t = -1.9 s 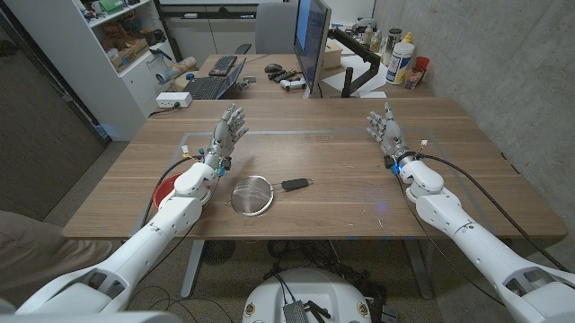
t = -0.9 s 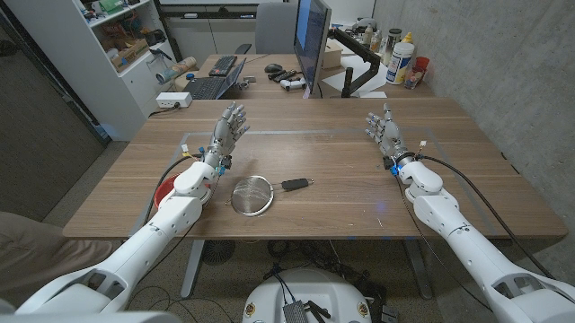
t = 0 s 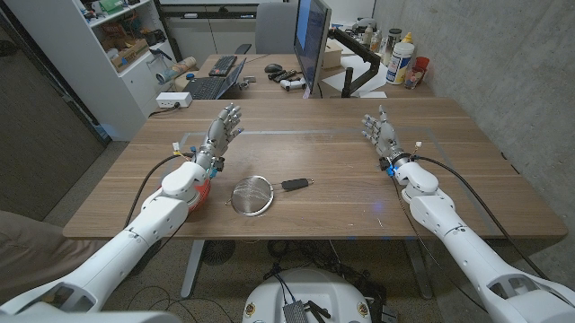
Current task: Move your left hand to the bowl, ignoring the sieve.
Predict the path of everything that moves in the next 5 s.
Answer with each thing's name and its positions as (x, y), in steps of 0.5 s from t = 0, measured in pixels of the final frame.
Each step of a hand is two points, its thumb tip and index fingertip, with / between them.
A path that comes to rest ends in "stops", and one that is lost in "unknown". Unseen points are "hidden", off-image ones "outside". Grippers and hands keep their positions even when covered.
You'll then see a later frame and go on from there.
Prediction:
left robot hand: (232, 104)/(239, 107) (232, 104)/(238, 106) (233, 104)/(239, 106) (235, 106)/(240, 108) (238, 110)/(242, 110) (240, 113)/(243, 112) (242, 118)/(245, 115) (244, 122)/(247, 118) (244, 126)/(247, 122) (240, 131)/(240, 126) (234, 135)/(233, 129)

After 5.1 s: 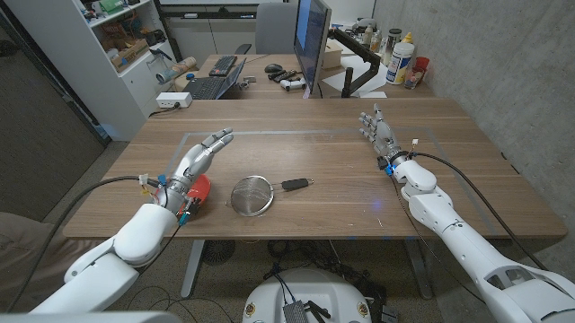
left robot hand: (233, 135)/(232, 129) (223, 137)/(221, 131) (215, 141)/(211, 134) (209, 146)/(202, 139) (206, 150)/(197, 142) (200, 153)/(190, 145) (202, 158)/(189, 150) (203, 162)/(189, 155) (205, 165)/(189, 159) (207, 169)/(190, 161) (206, 174)/(189, 165)

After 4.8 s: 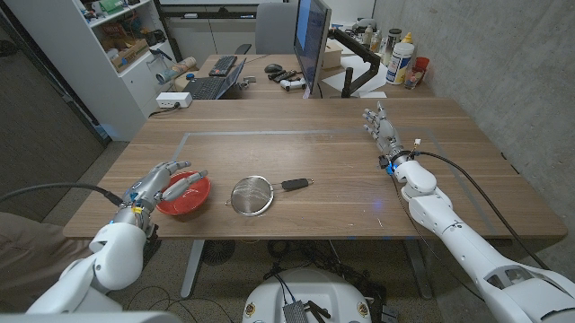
left robot hand: (207, 172)/(190, 163) (205, 176)/(187, 167) (203, 183)/(185, 171) (203, 186)/(185, 172) (208, 187)/(189, 173) (211, 190)/(192, 176) (212, 194)/(195, 179) (212, 198)/(196, 183) (213, 201)/(196, 186) stops

